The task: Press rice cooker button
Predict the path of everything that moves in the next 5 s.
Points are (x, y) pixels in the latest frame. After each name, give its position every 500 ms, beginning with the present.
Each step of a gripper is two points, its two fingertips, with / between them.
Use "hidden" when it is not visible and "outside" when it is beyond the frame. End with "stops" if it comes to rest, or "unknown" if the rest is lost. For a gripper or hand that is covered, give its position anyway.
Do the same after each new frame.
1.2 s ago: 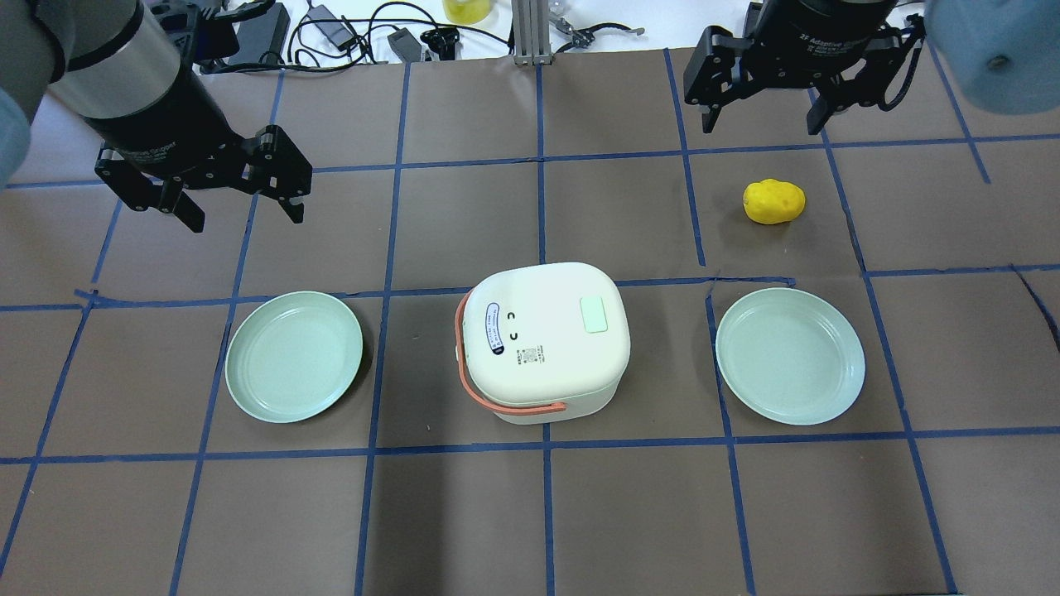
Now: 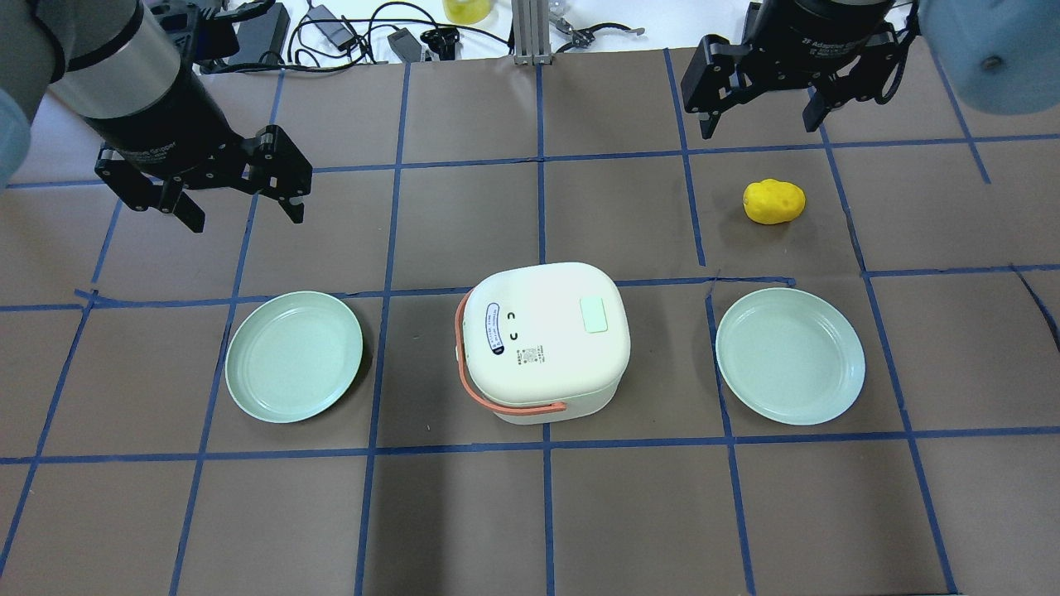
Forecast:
white rice cooker lid: (545, 331) (545, 331) (545, 331) (545, 331) (545, 331) (545, 331) (536, 322) (527, 313) (484, 309) (467, 308) (467, 308)
robot's right gripper: (709, 129)/(804, 123) (698, 139)/(791, 133) (635, 221)/(714, 213) (618, 294)/(634, 293) (598, 317)/(598, 317) (594, 315)/(595, 315) (587, 302)/(601, 301) (594, 241)/(662, 234) (675, 144)/(769, 132) (721, 112)/(817, 105) (710, 115)/(804, 111)

